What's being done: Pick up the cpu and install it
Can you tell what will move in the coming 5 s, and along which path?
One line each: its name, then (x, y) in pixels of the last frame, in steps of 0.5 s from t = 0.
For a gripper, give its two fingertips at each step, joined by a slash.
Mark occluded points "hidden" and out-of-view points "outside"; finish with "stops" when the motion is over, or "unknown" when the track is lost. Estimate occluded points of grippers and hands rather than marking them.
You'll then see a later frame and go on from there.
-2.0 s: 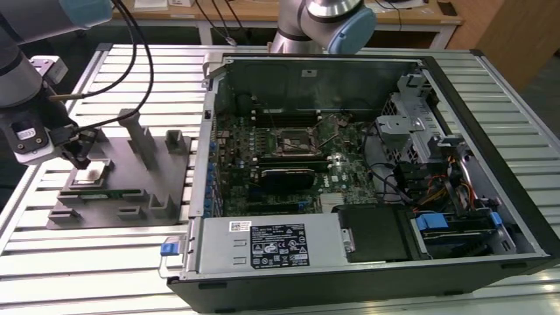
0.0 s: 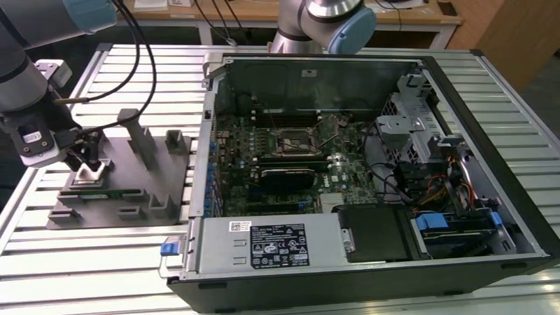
gripper: (97, 167)/(81, 167) (101, 167)/(76, 166) (102, 168)/(75, 167) (103, 170)/(76, 169) (103, 171)/(77, 170) (104, 170)/(77, 170) stops

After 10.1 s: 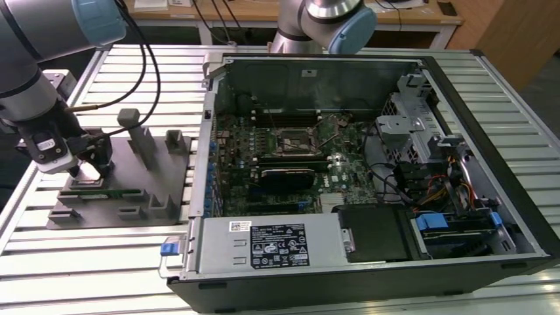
silver cpu chip: (90, 173) (90, 173) (90, 173) (90, 173) (90, 173) (90, 173) (90, 173) (87, 170) (84, 166) (81, 162) (77, 158)
gripper: (105, 172)/(81, 173) (105, 172)/(81, 173) (105, 172)/(81, 173) (106, 172)/(80, 173) (106, 172)/(78, 172) (106, 172)/(78, 172) (105, 172)/(81, 173) (104, 171)/(80, 172) (101, 167)/(76, 167) (97, 161)/(72, 162) (94, 157)/(68, 158)

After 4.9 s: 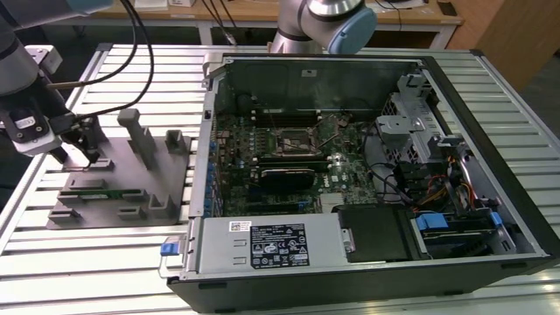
silver cpu chip: (78, 159) (74, 155) (70, 150) (66, 145) (62, 140) (57, 134) (52, 129) (47, 123) (42, 118) (37, 112) (32, 106)
gripper: (94, 158)/(69, 159) (91, 154)/(65, 155) (88, 150)/(62, 150) (85, 145)/(57, 146) (81, 140)/(53, 141) (77, 134)/(49, 135) (73, 128)/(44, 129) (69, 123)/(39, 123) (65, 118)/(35, 118) (61, 112)/(30, 113) (57, 106)/(25, 107)

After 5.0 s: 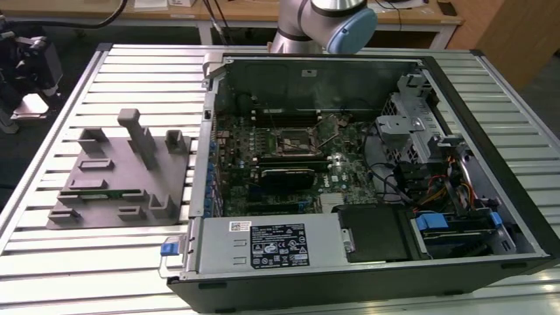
silver cpu chip: (32, 106) (27, 99) (22, 93) (17, 86) (15, 83) (14, 81) (13, 79) (13, 77) (22, 77) (31, 77) (40, 77)
gripper: (57, 106)/(25, 107) (52, 100)/(20, 101) (48, 94)/(15, 94) (43, 86)/(9, 87) (38, 80)/(4, 81) (36, 77)/(1, 78) (36, 77)/(1, 77) (41, 77)/(6, 78) (48, 77)/(14, 78) (56, 77)/(22, 78) (65, 77)/(30, 78)

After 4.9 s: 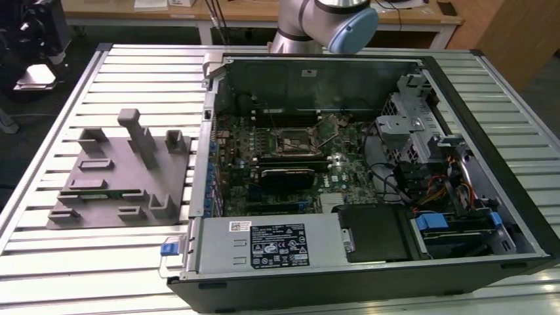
silver cpu chip: (39, 77) (48, 77) (58, 77) (68, 77) (79, 77) (90, 76) (100, 76) (111, 76) (122, 76) (133, 76) (145, 76)
gripper: (63, 77)/(28, 78) (72, 77)/(38, 78) (82, 77)/(47, 78) (92, 77)/(58, 78) (101, 77)/(67, 78) (111, 77)/(77, 78) (121, 77)/(88, 78) (132, 77)/(98, 78) (143, 77)/(109, 78) (155, 77)/(121, 78) (166, 77)/(133, 78)

